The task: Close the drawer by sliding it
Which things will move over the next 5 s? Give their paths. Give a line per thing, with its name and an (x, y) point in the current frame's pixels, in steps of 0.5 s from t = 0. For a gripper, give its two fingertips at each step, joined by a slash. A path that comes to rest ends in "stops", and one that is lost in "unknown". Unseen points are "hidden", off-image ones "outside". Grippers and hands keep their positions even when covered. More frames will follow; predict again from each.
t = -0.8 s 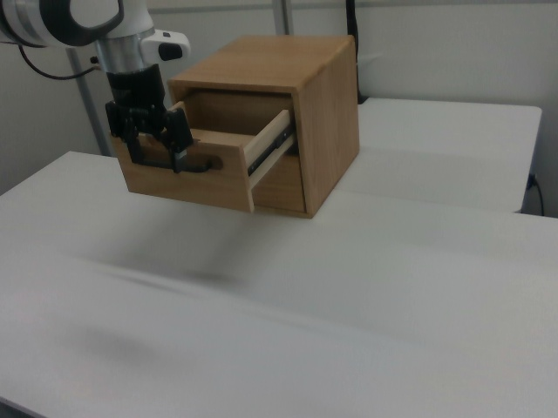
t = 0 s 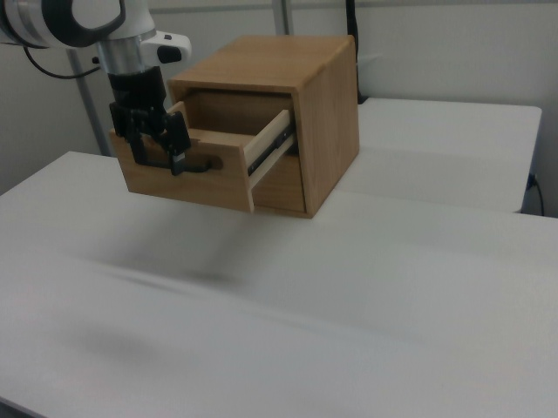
wooden drawer with black handle: (202, 155) (204, 154) (206, 152) (208, 152) (208, 152) (208, 152) (208, 152) (208, 151) (210, 150) stops
gripper: (178, 173)/(144, 163) (163, 187)/(157, 186) (175, 181)/(175, 181) (175, 181)/(175, 181) (175, 181)/(175, 181) (174, 176)/(173, 176) (177, 169)/(176, 169) (178, 173)/(178, 173) (186, 178)/(186, 178) stops

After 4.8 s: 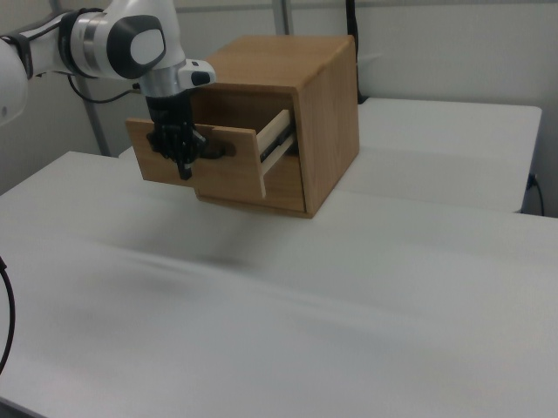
wooden drawer with black handle: (212, 148) (212, 148) (212, 148) (212, 148) (212, 148) (212, 148) (213, 147) (222, 139) (227, 133) (233, 127) (237, 123)
gripper: (186, 178)/(186, 178) (188, 179)/(187, 179) (193, 165)/(175, 162) (194, 172)/(165, 167) (195, 171)/(158, 165) (185, 177)/(169, 174) (185, 172)/(185, 172) (199, 156)/(198, 156) (224, 137)/(224, 137) (234, 130)/(234, 130) (232, 143)/(227, 142)

